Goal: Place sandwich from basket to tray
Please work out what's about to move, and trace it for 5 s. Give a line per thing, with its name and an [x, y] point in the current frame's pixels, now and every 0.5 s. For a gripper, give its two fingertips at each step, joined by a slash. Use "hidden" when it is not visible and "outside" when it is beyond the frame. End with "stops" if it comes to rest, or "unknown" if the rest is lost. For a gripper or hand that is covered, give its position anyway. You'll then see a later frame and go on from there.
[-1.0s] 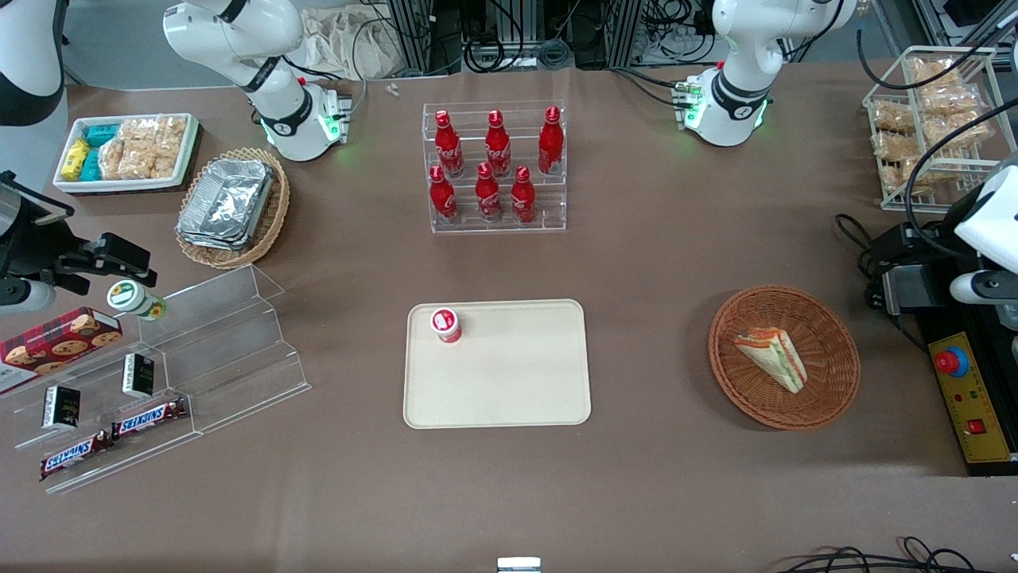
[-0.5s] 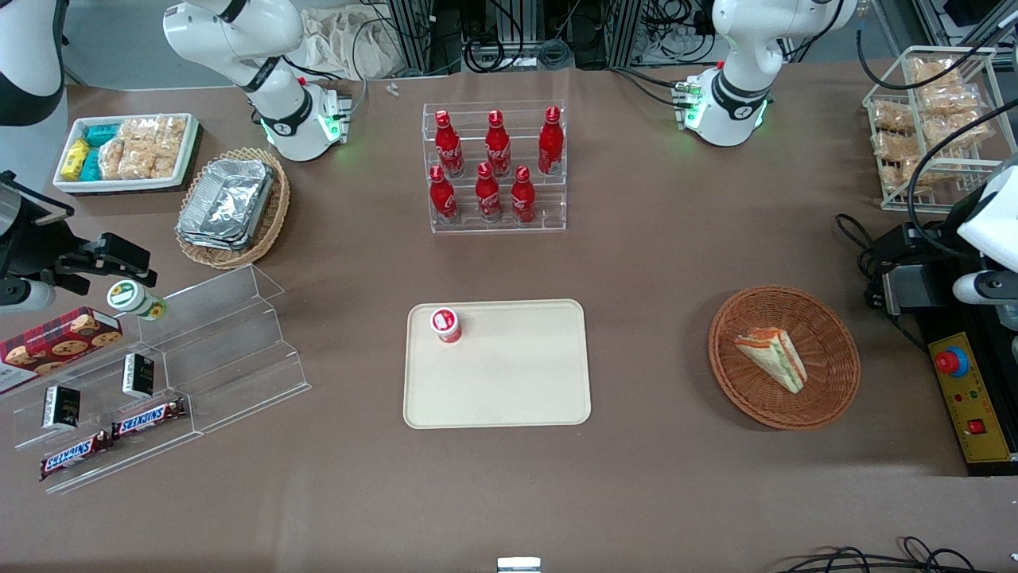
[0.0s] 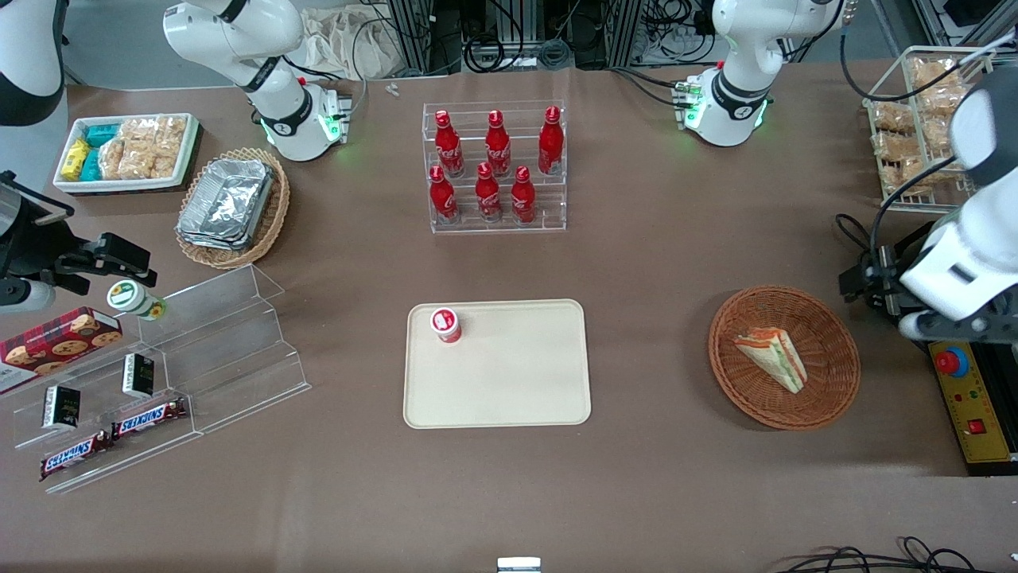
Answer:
wrapped triangular sandwich: [773, 357] [773, 357] [773, 357] [774, 356] [786, 346] [808, 323] [844, 277] [792, 268] [670, 301] [592, 352] [567, 360]
gripper: [845, 300]/[910, 301] [805, 334]/[857, 327] [775, 355]/[816, 337] [763, 366]/[798, 343] [773, 361]/[787, 350] [812, 327]/[821, 319] [851, 281]/[859, 276] [790, 264]/[800, 262] [659, 280]/[669, 280] [578, 340]/[586, 341] [560, 356]/[567, 356]

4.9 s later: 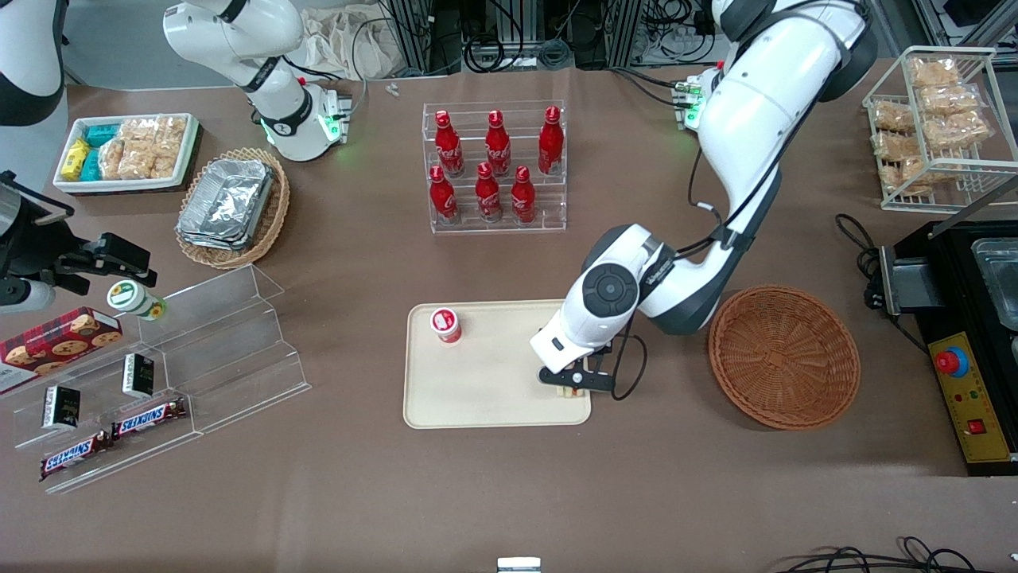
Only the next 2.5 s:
gripper: [563, 354]/[570, 355] [556, 355]/[567, 356] [564, 330]/[607, 333] [654, 310]/[708, 314] [787, 270]/[853, 274] [838, 263]/[907, 262]

